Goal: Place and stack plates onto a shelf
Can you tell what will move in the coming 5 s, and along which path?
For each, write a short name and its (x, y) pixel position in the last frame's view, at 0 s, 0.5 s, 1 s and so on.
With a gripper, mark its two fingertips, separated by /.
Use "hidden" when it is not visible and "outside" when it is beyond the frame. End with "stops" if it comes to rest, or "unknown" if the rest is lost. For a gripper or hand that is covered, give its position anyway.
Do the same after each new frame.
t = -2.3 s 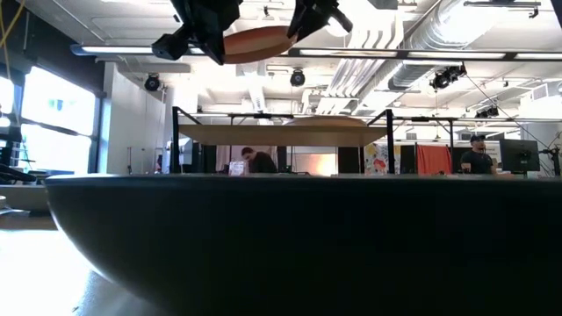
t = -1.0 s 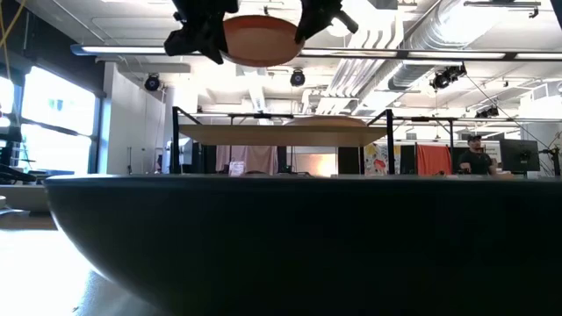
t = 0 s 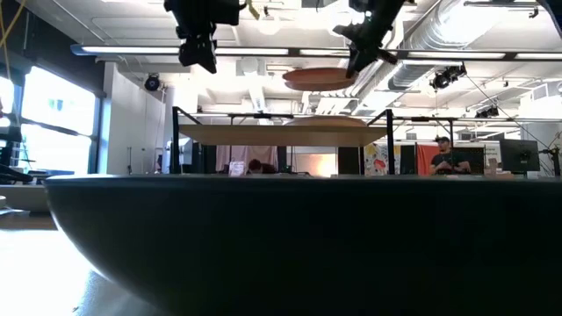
terracotta red plate: (320, 79) (320, 91) (321, 104) (321, 116) (322, 117) stops
robot's right gripper: (348, 79)/(348, 79) (346, 104)/(346, 104) (349, 111)/(349, 111) (348, 114)/(348, 114) (349, 115)/(349, 115) (349, 115)/(349, 115) (350, 115)/(350, 116) (351, 115)/(351, 115) (347, 113)/(353, 116) (355, 104)/(362, 108) (344, 97)/(352, 101)

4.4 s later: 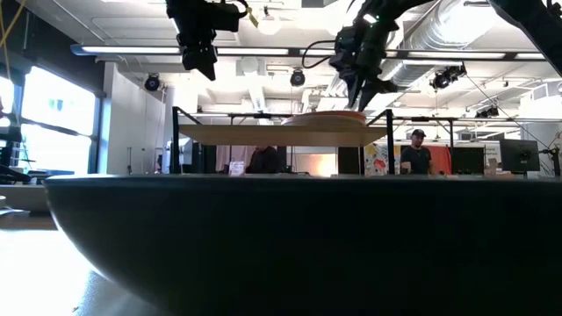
robot's left gripper: (213, 72)/(214, 79) (213, 72)/(214, 79) (213, 72)/(214, 79) (213, 72)/(214, 79) (206, 79)/(207, 85) (164, 100)/(165, 103) (127, 123)/(125, 126) (102, 124)/(99, 126) (84, 119)/(83, 121) (73, 118)/(74, 119) (92, 121)/(94, 119)
robot's right gripper: (351, 108)/(358, 112) (345, 97)/(352, 102) (341, 95)/(349, 99) (339, 94)/(347, 97) (336, 88)/(344, 93) (331, 65)/(340, 73) (341, 40)/(350, 50) (405, 65)/(403, 75) (539, 132)/(506, 137) outside outside

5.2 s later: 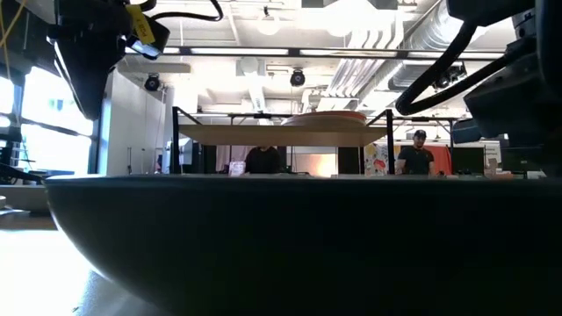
light orange plate: hidden hidden hidden (511, 92) (439, 84) (350, 74) (299, 63) (313, 58) (326, 75) (322, 93) (322, 109)
robot's left gripper: (92, 121)/(94, 119) (92, 121)/(94, 119) (93, 121)/(95, 119) (109, 120)/(112, 117) (116, 120)/(118, 117) (141, 116)/(142, 117) (155, 110)/(157, 113) (160, 112)/(161, 116) (149, 103)/(148, 109) (143, 79)/(146, 82) (141, 74)/(144, 76)
robot's right gripper: outside outside outside (525, 76)/(525, 76) (434, 72)/(434, 72) (360, 81)/(360, 81) (337, 75)/(337, 75) (350, 58)/(350, 58) (362, 77)/(362, 77) (360, 94)/(360, 94) (359, 106)/(359, 106)

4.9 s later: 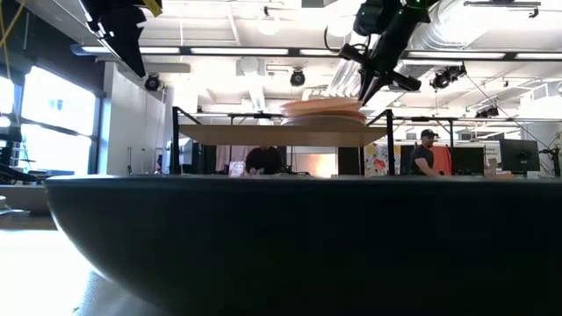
robot's left gripper: (141, 74)/(144, 76) (141, 74)/(145, 76) (142, 74)/(145, 76) (142, 74)/(146, 75) (142, 74)/(147, 75) (142, 74)/(147, 75) (142, 74)/(147, 75) (142, 74)/(147, 75) (126, 84)/(128, 82) (87, 110)/(79, 105) (59, 118)/(38, 107)
robot's right gripper: (359, 105)/(359, 105) (360, 107)/(362, 108) (357, 105)/(363, 108) (359, 103)/(364, 106) (357, 103)/(363, 106) (359, 110)/(364, 112) (357, 119)/(363, 121) (352, 108)/(358, 111) (328, 67)/(333, 71) (317, 43)/(322, 49) (316, 32)/(321, 39)

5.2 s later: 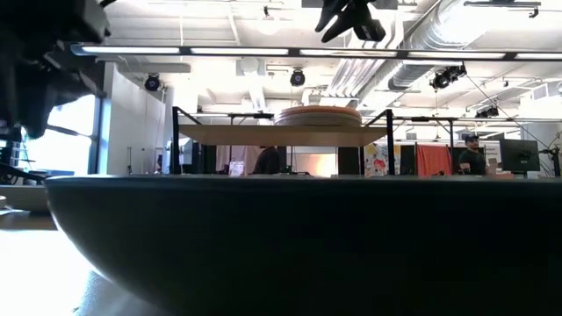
pale green plate: (1, 203) (1, 203) (1, 204) (2, 208) (4, 182) (42, 145) (106, 112) (174, 93) (201, 86) (225, 74) (235, 66)
robot's left gripper: (36, 140)/(9, 131) (6, 200)/outside outside outside outside (72, 117)/(72, 117) (135, 91)/(135, 91) (172, 74)/(172, 74) (188, 69)/(188, 69) (207, 59)/(207, 59) (214, 54)/(214, 54)
robot's right gripper: (317, 32)/(321, 39) (317, 32)/(321, 39) (317, 32)/(321, 39) (317, 32)/(321, 39) (317, 32)/(321, 39) (317, 32)/(321, 39) (318, 33)/(323, 41) (297, 39)/(309, 51) (267, 33)/(277, 43) (266, 43)/(277, 51) (271, 45)/(278, 49)

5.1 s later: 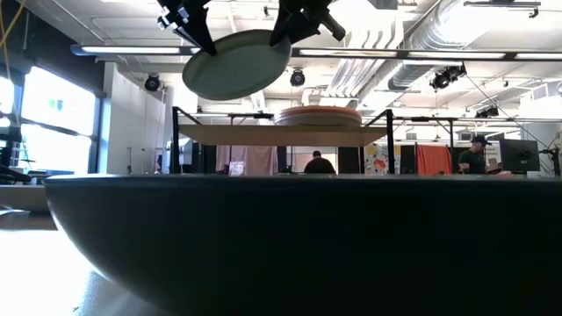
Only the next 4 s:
pale green plate: (237, 65) (237, 59) (250, 57) (283, 66) (308, 77) (313, 90) (317, 103) stops
robot's left gripper: (214, 54)/(214, 54) (215, 56)/(217, 55) (224, 44)/(228, 41) (225, 22)/(229, 20) (224, 24)/(229, 21) (219, 30)/(225, 29) stops
robot's right gripper: (271, 45)/(275, 47) (275, 48)/(275, 48) (282, 53)/(282, 53) (315, 59)/(315, 59) (335, 80)/(335, 80) (335, 101)/(335, 101) (340, 106)/(340, 106) stops

